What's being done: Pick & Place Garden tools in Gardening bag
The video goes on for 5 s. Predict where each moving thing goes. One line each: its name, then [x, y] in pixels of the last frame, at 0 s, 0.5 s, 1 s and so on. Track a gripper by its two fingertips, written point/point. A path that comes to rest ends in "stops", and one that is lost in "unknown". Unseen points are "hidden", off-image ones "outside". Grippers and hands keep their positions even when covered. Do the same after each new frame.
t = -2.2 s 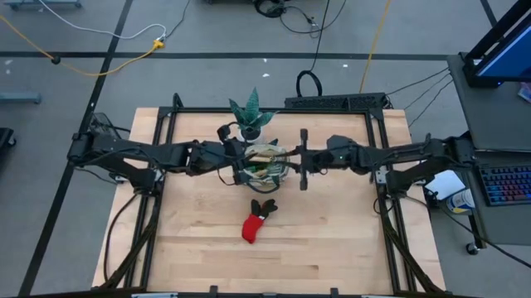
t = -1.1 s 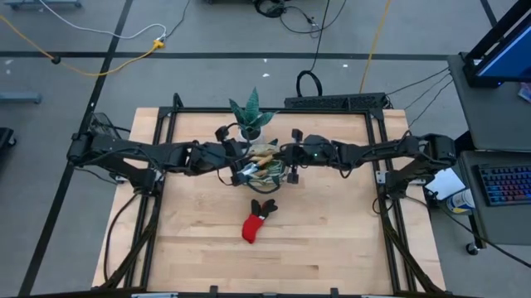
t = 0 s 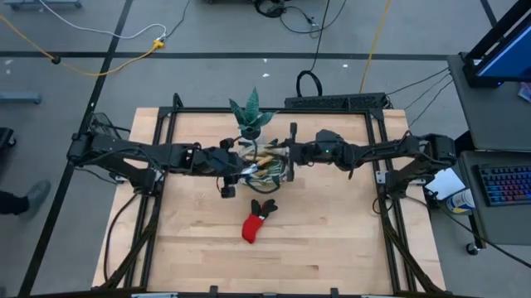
robot's left gripper: [250, 164]/[250, 173] [248, 172]/[247, 180] [246, 169]/[245, 177] [245, 172]/[245, 174] [250, 171]/[250, 172] [256, 168]/[256, 168] [258, 163]/[258, 163] [261, 163]/[261, 164] [258, 165]/[258, 166] [258, 157]/[258, 159] [261, 163]/[261, 164]
robot's right gripper: [264, 152]/[264, 148] [267, 162]/[267, 156] [268, 164]/[268, 156] [268, 164]/[268, 156] [268, 164]/[268, 156] [270, 166]/[269, 159] [270, 167]/[271, 160] [269, 169]/[269, 162] [269, 167]/[269, 167] [273, 172]/[273, 172] [274, 164]/[274, 162]

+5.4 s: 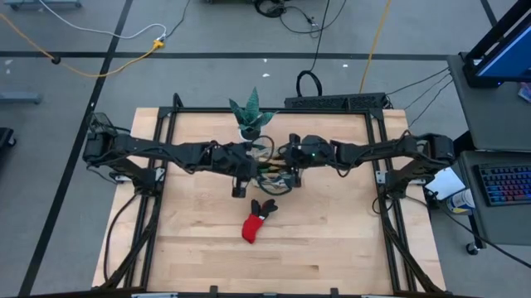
red and black gardening gloves: [256, 220] [256, 220] [256, 220] [256, 220] [258, 220] [261, 220] [262, 217] [263, 215] [266, 214] [269, 212] [274, 211]
robot's left gripper: [262, 173]/[262, 174] [260, 192]/[260, 193] [258, 198]/[257, 206] [254, 211]/[256, 218] [251, 220]/[255, 226] [255, 220]/[257, 223] [260, 218]/[260, 218] [261, 216]/[261, 216] [261, 217]/[261, 217] [262, 219]/[262, 220] [265, 210]/[265, 210]
robot's right gripper: [273, 165]/[274, 160] [273, 177]/[273, 169] [274, 193]/[272, 184] [276, 207]/[274, 198] [276, 208]/[273, 198] [276, 207]/[273, 198] [276, 207]/[273, 198] [281, 208]/[279, 200] [296, 213]/[294, 205] [306, 220]/[304, 213] [308, 219]/[305, 212]

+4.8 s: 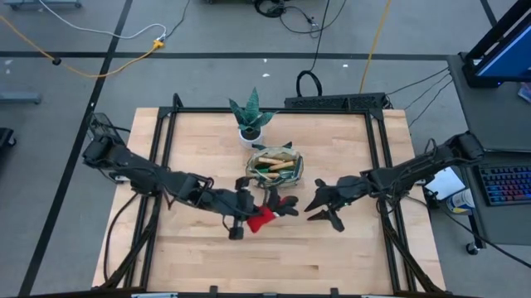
red and black gardening gloves: [271, 211] [276, 212] [278, 179] [284, 166] [280, 160] [274, 162] [271, 165] [271, 166] stops
robot's left gripper: [264, 213]/[263, 213] [268, 213]/[268, 213] [272, 182]/[272, 182] [277, 167]/[277, 168] [273, 162]/[273, 162] [264, 165]/[264, 165] [258, 168]/[258, 169] [264, 169]/[263, 173] [266, 168]/[265, 172] stops
robot's right gripper: [308, 219]/[305, 212] [308, 219]/[306, 212] [308, 219]/[306, 212] [308, 218]/[306, 211] [307, 216]/[305, 209] [307, 216]/[305, 209] [307, 216]/[305, 209] [301, 192]/[301, 184] [296, 168]/[296, 165] [275, 162]/[275, 162] [283, 165]/[283, 165]

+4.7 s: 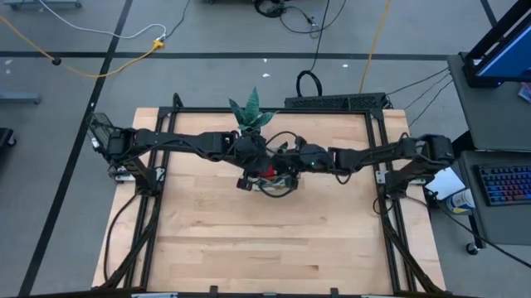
robot's left gripper: [266, 168]/[265, 172] [265, 164]/[264, 169] [265, 164]/[264, 168] [267, 162]/[266, 168] [272, 158]/[271, 169] [270, 149]/[270, 155] [247, 143]/[247, 144] [228, 141]/[228, 141] [207, 141]/[208, 141] [199, 143]/[199, 144] [196, 145]/[196, 146]
robot's right gripper: [276, 161]/[276, 161] [284, 171]/[284, 171] [285, 174]/[285, 174] [284, 172]/[285, 167] [291, 170]/[291, 163] [296, 166]/[297, 157] [312, 160]/[312, 159] [326, 159]/[326, 159] [333, 159]/[333, 159] [338, 161]/[338, 161] [342, 162]/[342, 162]

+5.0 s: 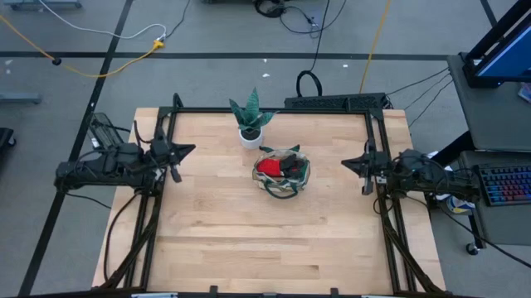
robot's left gripper: [196, 145]/[197, 146] [195, 147]/[195, 148] [195, 149]/[196, 150] [197, 154]/[197, 154] [205, 159]/[205, 160] stops
robot's right gripper: [343, 162]/[343, 162] [342, 163]/[342, 163] [341, 164]/[341, 164] [337, 167]/[337, 166] [337, 167]/[337, 167] [333, 168]/[333, 167] stops

